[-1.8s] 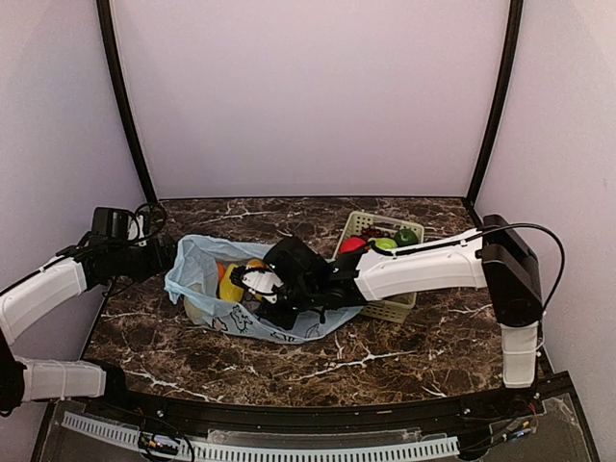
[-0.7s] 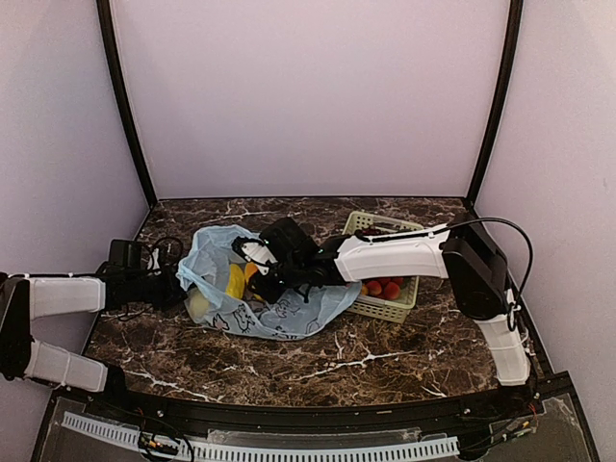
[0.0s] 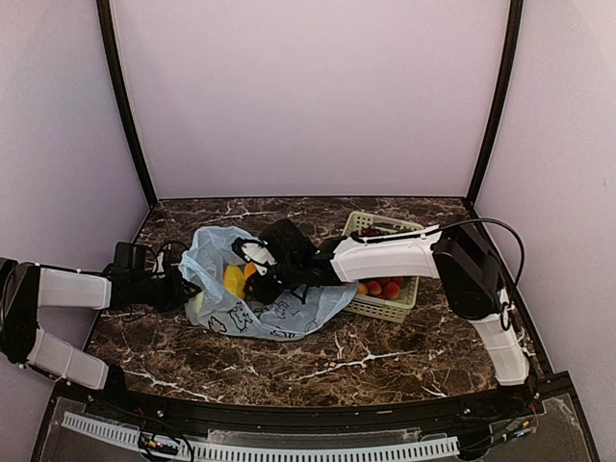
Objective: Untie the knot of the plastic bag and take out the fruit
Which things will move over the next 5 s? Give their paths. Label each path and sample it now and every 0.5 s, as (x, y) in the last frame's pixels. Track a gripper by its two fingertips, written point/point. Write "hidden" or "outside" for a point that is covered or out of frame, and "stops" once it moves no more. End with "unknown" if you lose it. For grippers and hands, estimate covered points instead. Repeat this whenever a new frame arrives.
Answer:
light blue plastic bag: (264, 287) (264, 285) (266, 287) (268, 289) (270, 291) (269, 290) (267, 290) (266, 291) (264, 293) (259, 298) (253, 302)
round yellow fruit: (202, 306) hidden hidden hidden (225, 328) hidden hidden hidden hidden (229, 320) (229, 321)
robot's left gripper: (197, 292)/(200, 290) (206, 302)/(207, 301) (217, 307)/(217, 307) (225, 307)/(225, 307) (228, 305)/(228, 305) (213, 298)/(214, 298) (201, 293)/(203, 292) (185, 305)/(203, 296) (198, 319)/(209, 310) (208, 321)/(209, 320) (211, 321)/(212, 321)
robot's right gripper: (247, 291)/(254, 284) (244, 290)/(253, 283) (240, 304)/(254, 293) (231, 311)/(250, 298) (235, 310)/(243, 305) (253, 282)/(260, 278) (269, 273)/(277, 268) (250, 294)/(266, 283) (231, 315)/(249, 299) (223, 328)/(239, 312) (218, 336)/(234, 318)

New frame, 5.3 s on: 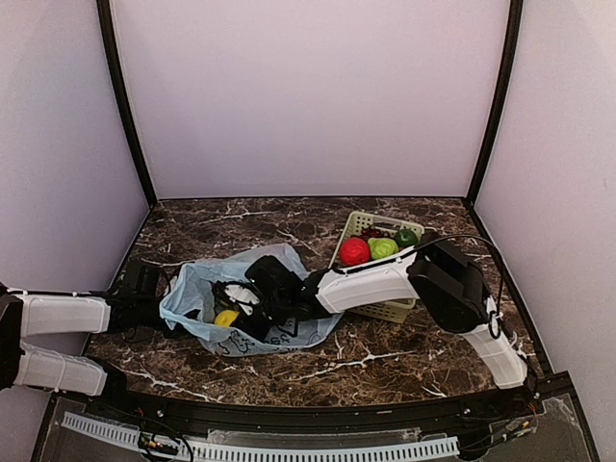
round yellow fruit: (229, 322) (243, 308) (255, 282) (268, 258) (320, 223) (371, 222) (398, 244) (406, 256) (404, 262) (403, 266) (402, 269)
robot's left gripper: (210, 321)/(210, 321) (206, 319)/(206, 318) (204, 316)/(204, 315) (187, 308)/(202, 300) (140, 251)/(167, 240) (132, 211)/(161, 206) (130, 225)/(159, 223) (129, 224)/(158, 222) (129, 224)/(158, 222) (129, 224)/(158, 222) (140, 223)/(167, 222)
robot's right gripper: (226, 342)/(238, 324) (238, 319)/(252, 303) (245, 300)/(258, 285) (253, 272)/(266, 254) (305, 226)/(325, 213) (374, 236)/(397, 234) (397, 255)/(421, 254) (392, 265)/(416, 264) (386, 264)/(417, 263) (385, 263)/(417, 262) (374, 256)/(406, 250)

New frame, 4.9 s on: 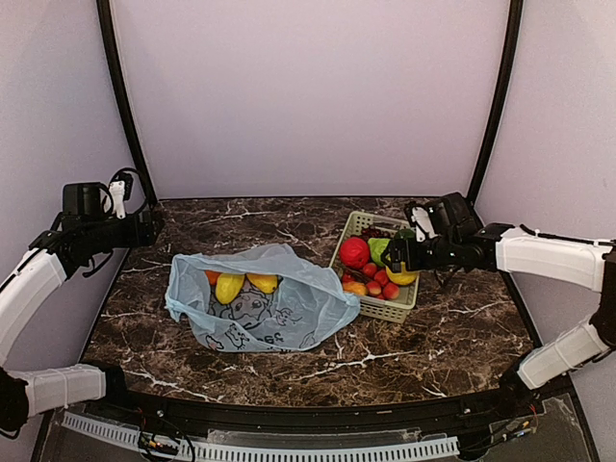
orange: (214, 273) (214, 273) (214, 273) (214, 273) (214, 273) (214, 273) (213, 273) (211, 278) (204, 298) (200, 304) (199, 304)
yellow-orange mango: (261, 277) (261, 277) (261, 277) (261, 277) (261, 277) (261, 277) (261, 277) (259, 276) (257, 281) (252, 282) (248, 281)
small red fruit: hidden hidden hidden hidden hidden (272, 262) (272, 262) (270, 260) (258, 261) (253, 267) hidden
robot's left gripper: (135, 223)/(163, 222) (171, 228)/(192, 232) (209, 238)/(228, 260) (220, 248)/(238, 278) (227, 260)/(229, 263) (230, 246)/(230, 246) (229, 243)/(230, 243) (239, 236)/(239, 237) (257, 230)/(257, 231) (255, 241)/(256, 242) (252, 242)/(252, 242)
robot's right gripper: (381, 257)/(414, 254) (337, 254)/(365, 237) (325, 254)/(352, 233) (327, 257)/(354, 237) (325, 258)/(349, 237) (271, 291)/(287, 267) (261, 320)/(271, 299) (259, 304)/(274, 288) (242, 284)/(265, 268) (231, 302)/(257, 286) (231, 307)/(258, 291)

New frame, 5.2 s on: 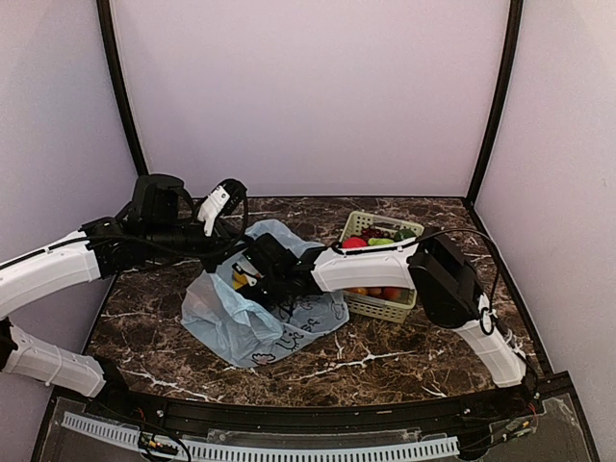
light blue plastic bag: (264, 298) (263, 298) (262, 296) (259, 292) (254, 286) (254, 283) (248, 278) stops
long yellow fruit: hidden hidden hidden (263, 265) (276, 249) (304, 204) (362, 193) (382, 200) (376, 213) (374, 226) (380, 227)
robot's left gripper: (252, 241)/(252, 241) (251, 240)/(251, 241) (250, 240)/(250, 240) (225, 230)/(225, 230) (207, 228)/(208, 229) (196, 226)/(197, 227) (175, 214)/(175, 214) (177, 215)/(178, 215) (178, 215)/(179, 215) stops
robot's right gripper: (230, 311)/(257, 294) (233, 311)/(252, 299) (235, 309)/(253, 298) (258, 284)/(277, 271) (266, 271)/(283, 257) (289, 218)/(307, 205) (355, 208)/(375, 201) (379, 214)/(395, 209) (374, 225)/(388, 219) (371, 234)/(390, 225) (373, 226)/(396, 215)

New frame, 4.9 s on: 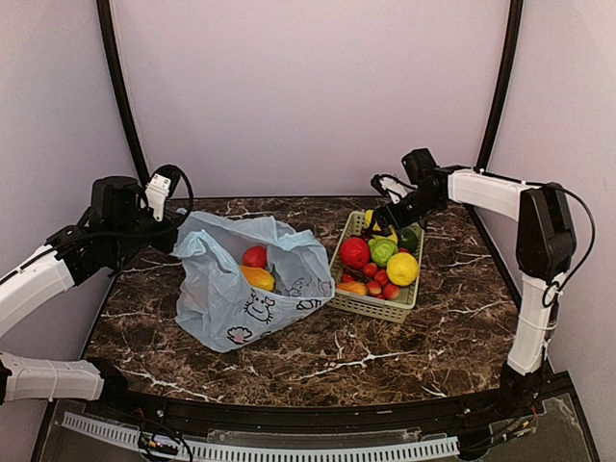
light blue plastic bag: (248, 278) (254, 284) (258, 286) (256, 291) (253, 299) (249, 304) (249, 301) (249, 301) (249, 301) (249, 301) (267, 291)
orange: hidden hidden hidden hidden (207, 295) hidden (201, 302) (201, 302) (201, 302) (216, 298) (235, 298)
yellow-orange mango: (256, 277) (252, 278) (252, 278) (251, 280) (248, 282) (244, 283) (242, 282) (242, 282) (242, 282) (241, 281) (251, 279)
small red fruit: (255, 258) (256, 258) (257, 259) (257, 260) (253, 262) (247, 263) (245, 263) (244, 263) (244, 263) (243, 265) (251, 262)
robot's left gripper: (180, 216)/(181, 216) (196, 221)/(197, 221) (206, 226)/(207, 226) (207, 226)/(207, 226) (206, 251)/(206, 251) (213, 277)/(216, 279) (186, 221)/(207, 216) (164, 287)/(189, 271) (177, 300)/(194, 287) (191, 297)/(191, 296) (215, 300)/(215, 300)
robot's right gripper: (370, 231)/(393, 220) (369, 174)/(395, 163) (273, 234)/(285, 210) (230, 306)/(241, 287) (250, 338)/(263, 318) (251, 299)/(272, 282) (239, 300)/(260, 283) (238, 299)/(259, 282) (235, 300)/(255, 284) (234, 301)/(252, 287) (242, 300)/(260, 287)

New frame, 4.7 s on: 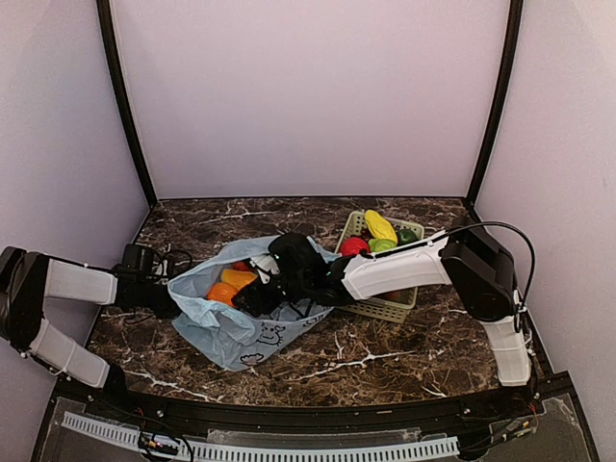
light blue plastic bag: (249, 300) (271, 289) (273, 287) (276, 288) (279, 291) (269, 290) (259, 289) (252, 288) stops
orange: (222, 296) (238, 298) (241, 298) (243, 299) (245, 299) (266, 289) (287, 279) (311, 262) (358, 224) (361, 212) (357, 210)
yellow-orange mango: (241, 281) (252, 279) (250, 279) (247, 278) (247, 278) (245, 274) (243, 270) stops
small red fruit: (243, 266) (253, 261) (254, 259) (254, 259) (258, 258) (256, 256) (254, 254) stops
robot's left gripper: (197, 302)/(197, 301) (216, 299)/(217, 299) (221, 299)/(221, 298) (226, 298)/(226, 297) (226, 297)/(226, 297) (220, 287)/(220, 287) (198, 267)/(199, 267) (192, 264)/(192, 264) (170, 257)/(188, 246) (136, 208)/(163, 202) (135, 215)/(163, 213)
robot's right gripper: (234, 301)/(252, 287) (253, 297)/(272, 285) (239, 286)/(260, 272) (226, 300)/(245, 283) (232, 311)/(245, 299) (237, 299)/(252, 285) (266, 277)/(285, 262) (292, 275)/(308, 256) (338, 231)/(359, 218) (356, 203)/(378, 198) (340, 211)/(361, 207)

